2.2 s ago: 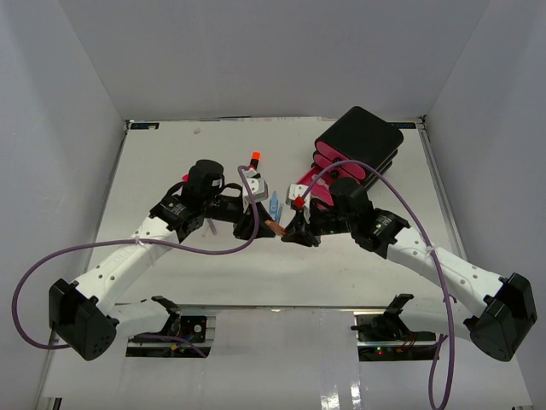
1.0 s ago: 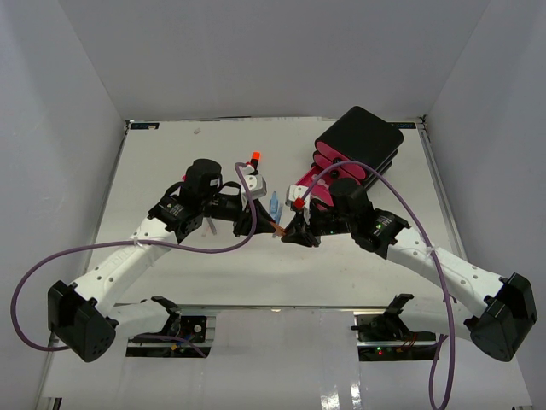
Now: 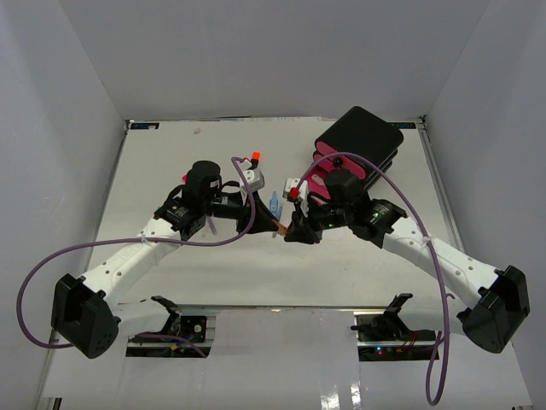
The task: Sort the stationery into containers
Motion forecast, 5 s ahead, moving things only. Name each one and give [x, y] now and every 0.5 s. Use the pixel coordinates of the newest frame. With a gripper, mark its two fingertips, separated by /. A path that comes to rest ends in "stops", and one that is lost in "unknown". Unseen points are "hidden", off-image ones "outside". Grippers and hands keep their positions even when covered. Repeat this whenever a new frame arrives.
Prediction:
orange correction tape: [281, 228] [277, 227] [294, 221] hidden [315, 190] stops
robot's left gripper: [279, 224]/[280, 228] [275, 216]/[279, 235] [248, 197]/[264, 216] [202, 199]/[228, 199] [196, 204]/[223, 201] [195, 211]/[221, 205] [202, 221]/[226, 212] [242, 213]/[267, 209] [259, 210]/[277, 208] [261, 213]/[276, 212] [263, 215]/[278, 215]
robot's right gripper: [282, 237]/[283, 234] [276, 231]/[277, 227] [304, 219]/[306, 216] [325, 183]/[328, 181] [318, 187]/[325, 182] [322, 193]/[344, 182] [326, 219]/[351, 211] [324, 227]/[349, 219] [323, 229]/[347, 221] stops

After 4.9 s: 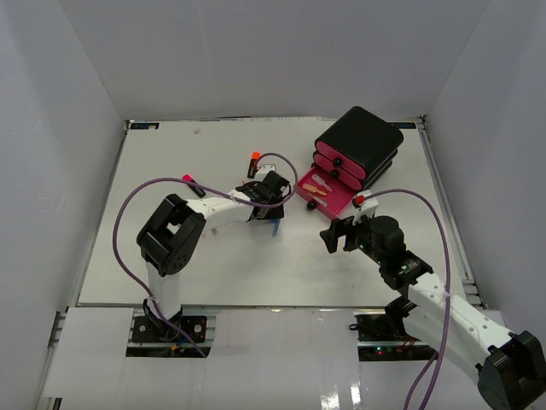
blue correction tape: [274, 208] hidden hidden hidden hidden [288, 193] [288, 203] [287, 207] [287, 209] stops
thin blue pen: [277, 220] [287, 223] [296, 226] [303, 230] stops
robot's left gripper: [262, 213]/[277, 213] [263, 216]/[276, 216] [265, 217]/[272, 217] [265, 210]/[271, 212] [269, 196]/[275, 201] [272, 210]/[277, 215] [273, 214]/[278, 220] stops
robot's right gripper: [321, 232]/[345, 223] [321, 233]/[345, 224] [321, 233]/[345, 224] [315, 230]/[338, 220] [300, 217]/[320, 209] [293, 209]/[311, 202] [296, 203]/[316, 196] [295, 200]/[316, 192] [294, 200]/[314, 192] [293, 197]/[313, 187] [291, 199]/[310, 189]

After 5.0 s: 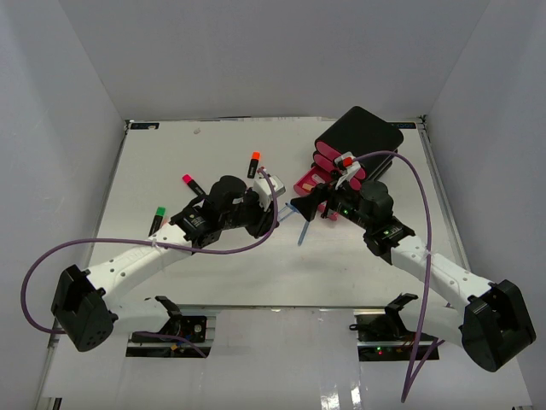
blue correction tape: [287, 212] [288, 212] [290, 210] [292, 209] [291, 210] [280, 214] [278, 215] [279, 216] [279, 217] [279, 217] [277, 222]
robot's left gripper: [275, 218]/[279, 224] [276, 219]/[281, 225] [279, 216]/[283, 222] [280, 215]/[285, 222] [280, 215]/[285, 222] [271, 215]/[275, 224] [270, 216]/[273, 223] [270, 217]/[273, 224] [270, 217]/[273, 225] [270, 219]/[272, 226] [267, 224]/[269, 231]
robot's right gripper: [292, 199]/[310, 189] [290, 201]/[308, 190] [289, 202]/[308, 191] [288, 205]/[308, 193] [289, 196]/[309, 182] [293, 204]/[311, 192] [289, 215]/[299, 208] [287, 214]/[294, 209] [287, 212]/[290, 211] [286, 214]/[288, 213] [281, 219]/[283, 218]

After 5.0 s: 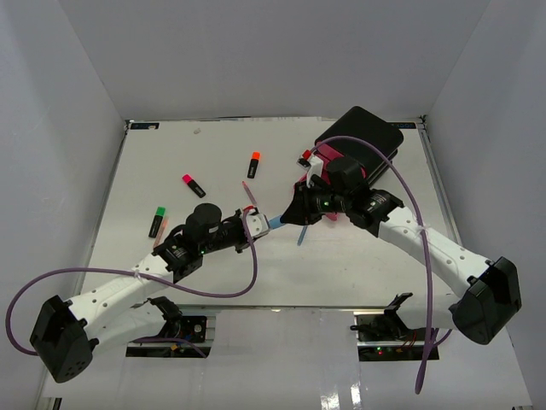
blue correction tape: [277, 222] [274, 224] [273, 225] [283, 223] [324, 198] [324, 192] [323, 192] [325, 198] [327, 199] hidden hidden
robot's left gripper: [266, 224]/[269, 231] [263, 227]/[266, 235] [262, 228]/[265, 236] [266, 220]/[272, 237] [261, 207]/[275, 234] [227, 187]/[252, 198] [218, 186]/[245, 192] [213, 184]/[240, 190] [175, 189]/[205, 188] [177, 200]/[206, 199] [181, 199]/[210, 199]
robot's right gripper: [280, 219]/[282, 218] [276, 222]/[278, 221] [275, 223]/[277, 222] [283, 221]/[286, 220] [329, 196]/[332, 195] [332, 191]/[336, 190] [324, 187]/[328, 187] [328, 191]/[342, 190] [318, 193]/[332, 188] [299, 209]/[311, 205] [308, 208]/[319, 208]

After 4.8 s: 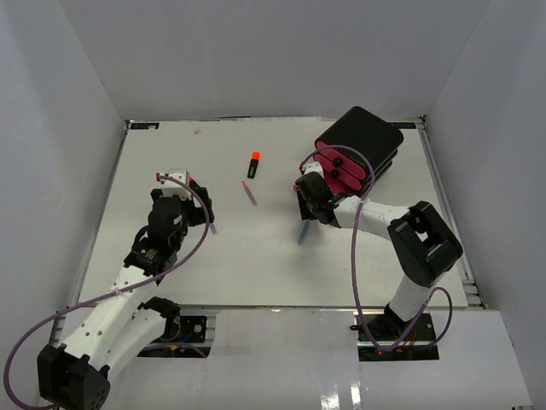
pink bottom drawer: [327, 190] [336, 180] [340, 175] hidden hidden hidden hidden hidden hidden hidden hidden
robot's right gripper: [306, 210]/[317, 208] [309, 207]/[319, 209] [313, 203]/[320, 205] [319, 193]/[327, 194] [320, 187]/[335, 190] [319, 183]/[340, 186] [319, 185]/[343, 188] [316, 181]/[336, 177] [323, 174]/[335, 165] [324, 171]/[332, 161] [328, 176]/[335, 167]

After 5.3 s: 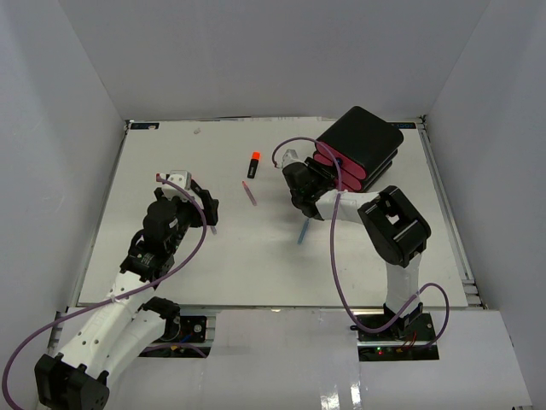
pink middle drawer: [346, 164] [346, 164] [341, 169] [333, 178] [329, 181] stops
robot's right gripper: [330, 175]/[336, 167] [331, 174]/[336, 168] [325, 180]/[330, 175] [313, 194]/[318, 189] [307, 201]/[315, 193] [298, 199]/[312, 192] [306, 225]/[320, 225] [299, 230]/[311, 231] [299, 234]/[306, 234] [287, 235]/[289, 234] [311, 192]/[313, 190]

